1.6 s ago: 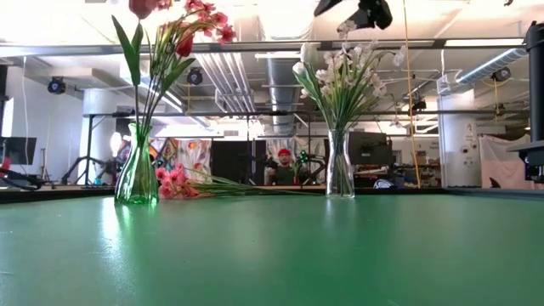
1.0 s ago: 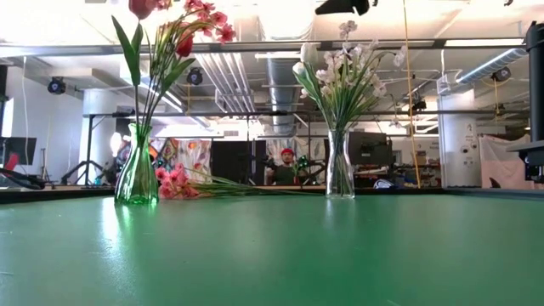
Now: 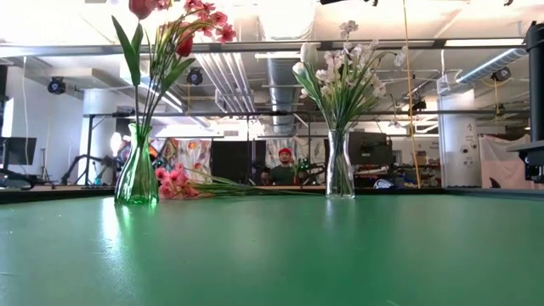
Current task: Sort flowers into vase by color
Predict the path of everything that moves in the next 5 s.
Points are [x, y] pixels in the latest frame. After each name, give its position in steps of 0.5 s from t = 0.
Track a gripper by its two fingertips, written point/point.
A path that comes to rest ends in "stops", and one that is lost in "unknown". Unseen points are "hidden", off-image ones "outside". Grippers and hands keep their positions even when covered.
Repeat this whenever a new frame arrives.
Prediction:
robot's left gripper: outside outside [215, 41]/[219, 33] [224, 69]/[231, 63] [244, 67]/[251, 57] [246, 79]/[253, 72] [255, 89]/[262, 81] [253, 95]/[260, 88] [255, 105]/[262, 99] [259, 97]/[265, 92] [256, 4]/outside
robot's right gripper: outside/[321, 3] outside/[325, 8] outside/[325, 9] outside/[325, 9] outside/[325, 11] outside/[327, 20] outside/[326, 20] outside/[326, 20] outside/[326, 20] [318, 0]/[327, 20] [308, 3]/[315, 17]

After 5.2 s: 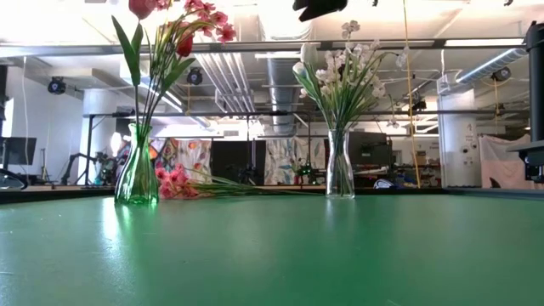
robot's right gripper: [294, 10]/[300, 20] [276, 23]/[282, 17] [256, 50]/[261, 39] [252, 83]/[258, 71] [244, 99]/[251, 88] [244, 114]/[253, 102] [247, 123]/[261, 112] [243, 133]/[255, 121] [245, 148]/[256, 133] [243, 144]/[253, 126] [234, 153]/[244, 131]

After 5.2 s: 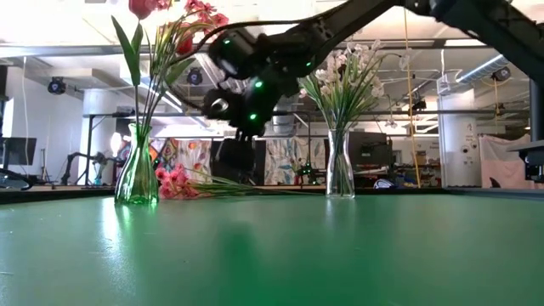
pink flower bunch with green stems: [202, 186] [202, 186] [202, 186] [202, 186] [202, 187] [202, 187] [203, 187] [203, 187] [202, 181] [201, 174] [206, 170]
robot's right gripper: [229, 162]/[237, 137] [224, 172]/[232, 148] [229, 181]/[236, 159] [225, 190]/[233, 168] [222, 187]/[230, 169] [218, 186]/[224, 175] [219, 188]/[222, 182] [222, 187]/[222, 185] [214, 164]/[214, 164] [212, 140]/[212, 140] [217, 141]/[217, 141]

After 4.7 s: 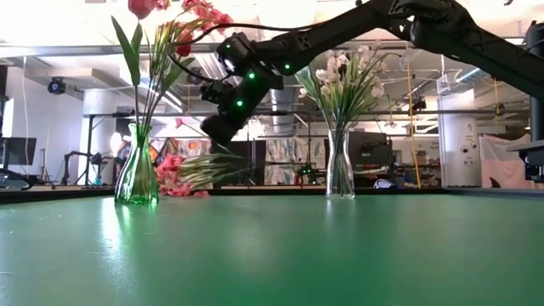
pink flower bunch with green stems: [201, 172] [209, 169] [218, 167] [225, 165] [228, 161] [223, 157] [218, 145] [217, 119] [221, 87] [224, 55] [223, 30]
robot's right gripper: [214, 139]/[214, 139] [219, 141]/[219, 141] [232, 140]/[232, 140] [243, 135]/[243, 134] [248, 128]/[248, 128] [242, 123]/[242, 123] [235, 110]/[235, 110] [240, 86]/[240, 86] [247, 64]/[247, 64] [253, 37]/[253, 37] [248, 13]/[248, 13]

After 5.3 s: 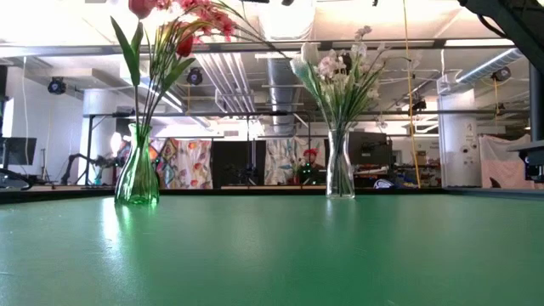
pink flower bunch with green stems: [223, 17] [223, 38] [217, 26] [214, 17] [213, 11] [221, 10] [227, 7] [235, 2] [275, 10] [243, 80] [157, 189]
robot's right gripper: outside outside outside outside outside outside outside outside outside outside [271, 1]/[270, 10]

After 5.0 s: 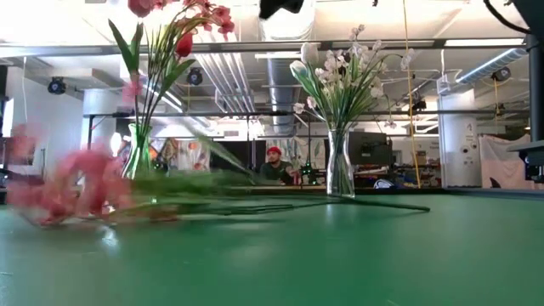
pink flower bunch with green stems: [157, 189] [150, 191] [143, 193] [139, 195] [136, 197] [136, 182] [257, 64] [291, 12] [267, 3] hidden hidden
robot's right gripper: [271, 1]/[270, 10] [245, 84]/[240, 94] [254, 168]/[250, 168] [258, 203]/[255, 198] [249, 222]/[247, 216] [246, 177]/[246, 177] outside outside outside outside outside

